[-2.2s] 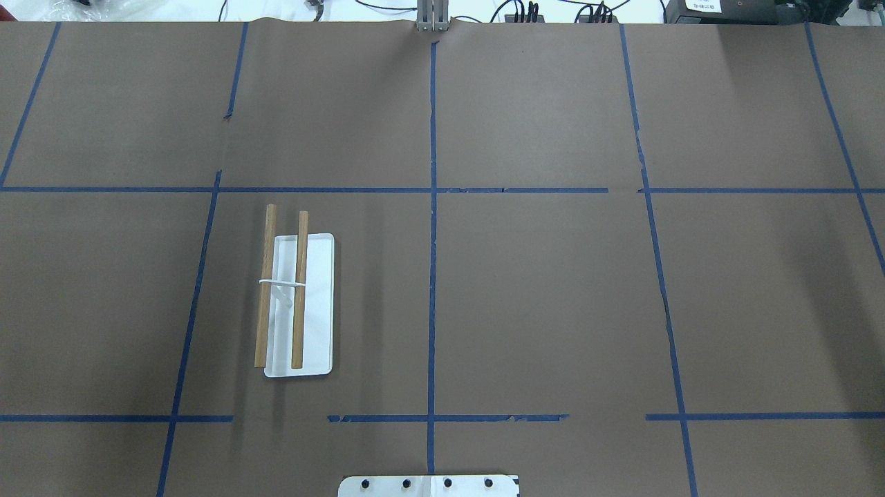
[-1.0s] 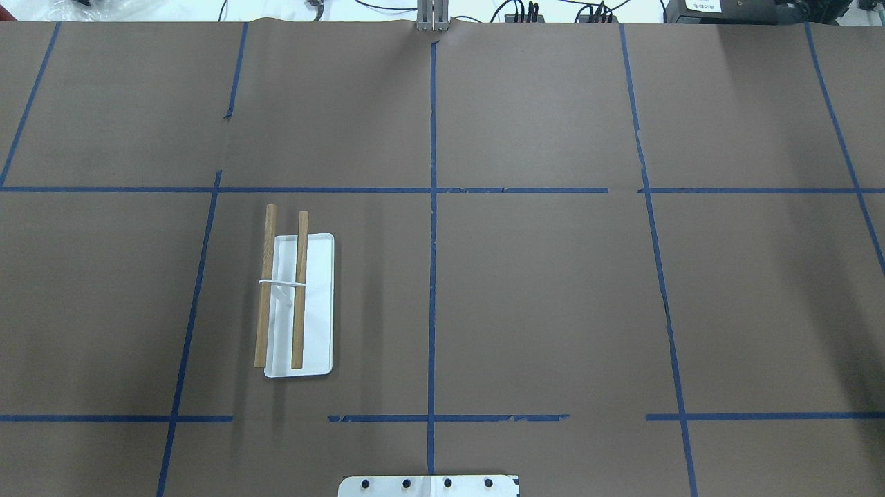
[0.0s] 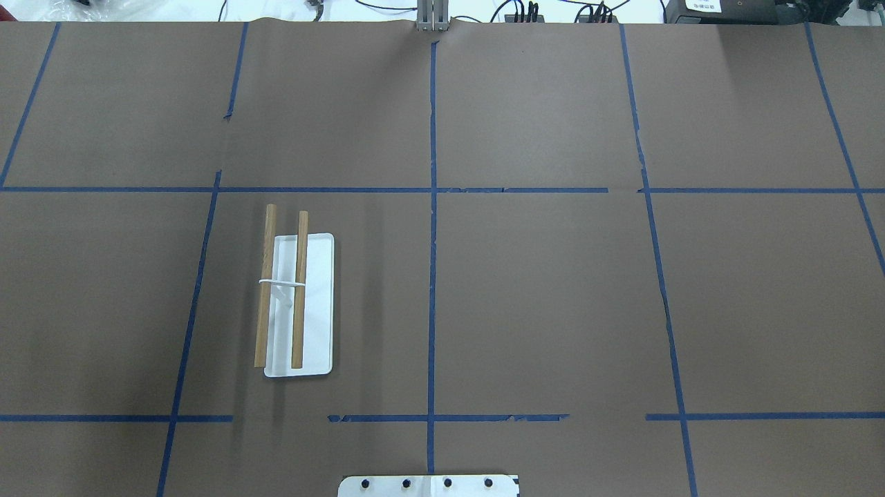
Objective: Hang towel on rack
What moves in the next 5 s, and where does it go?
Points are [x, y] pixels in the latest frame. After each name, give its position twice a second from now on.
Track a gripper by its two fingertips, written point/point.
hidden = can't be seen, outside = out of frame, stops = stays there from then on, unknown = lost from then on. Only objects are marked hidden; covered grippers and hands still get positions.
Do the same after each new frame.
purple towel: hidden hidden hidden hidden hidden hidden hidden [790, 231] [647, 217] [545, 211] [492, 208]
robot's left gripper: outside outside outside outside outside outside outside outside [52, 111]/[89, 118] [226, 135]/[261, 103] [355, 177]/[389, 136]
robot's right gripper: outside outside outside outside outside outside outside [841, 184]/[842, 183] [684, 168]/[684, 168] [570, 165]/[571, 165] [505, 159]/[505, 159]

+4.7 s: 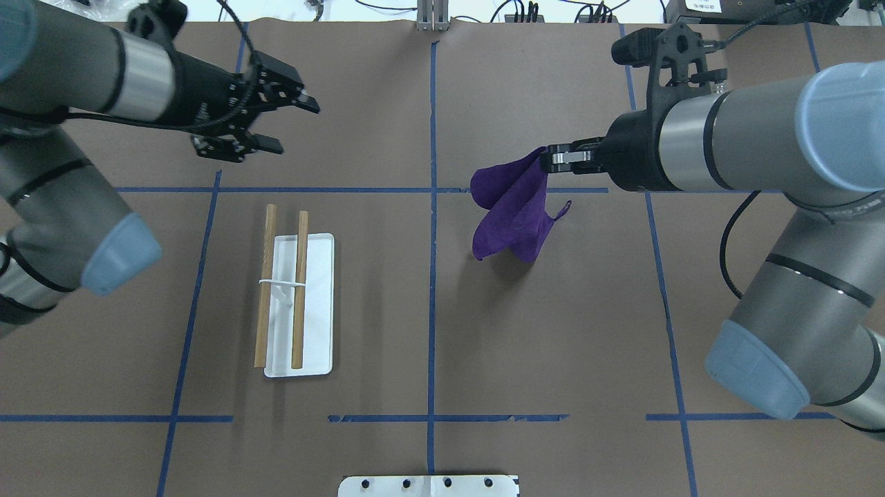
purple towel: [514, 207] [480, 208] [465, 219] [462, 226] [448, 234] [409, 247] [365, 259] [316, 269] [285, 277] [295, 278] [301, 279]
robot's left gripper: [280, 145]/[314, 109] [377, 186]/[411, 144] [410, 194]/[443, 152] [434, 203]/[454, 176] [444, 193]/[445, 192] [414, 190]/[414, 189] [318, 225]/[319, 224] [223, 265]/[224, 265] [207, 266]/[210, 266] [144, 239]/[174, 253] outside/[29, 202]
robot's right gripper: [544, 163]/[545, 163] [493, 158]/[493, 158] [470, 173]/[470, 173] [464, 178]/[464, 178] [467, 183]/[470, 182] [493, 217]/[539, 209] [585, 220]/[643, 209] [704, 204]/[757, 184] [783, 196]/[831, 173] [864, 220]/outside outside

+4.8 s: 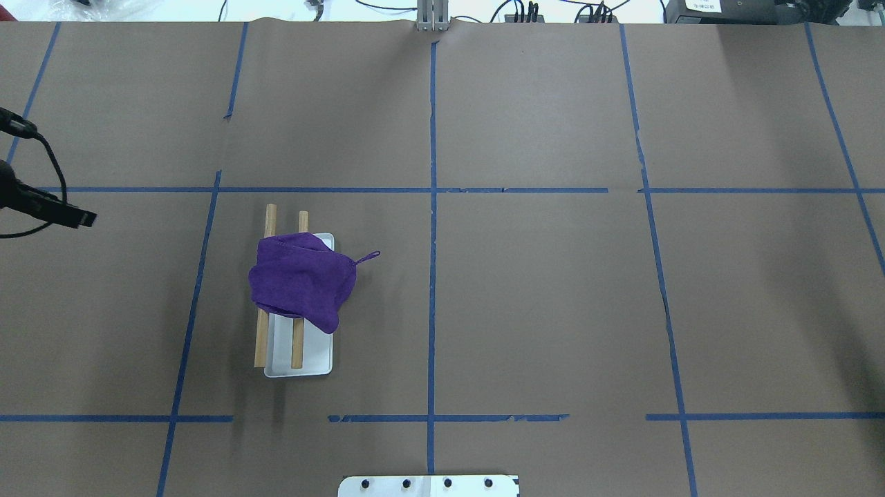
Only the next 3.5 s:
robot's left gripper: [46, 200]/[91, 221] outside outside outside outside stops

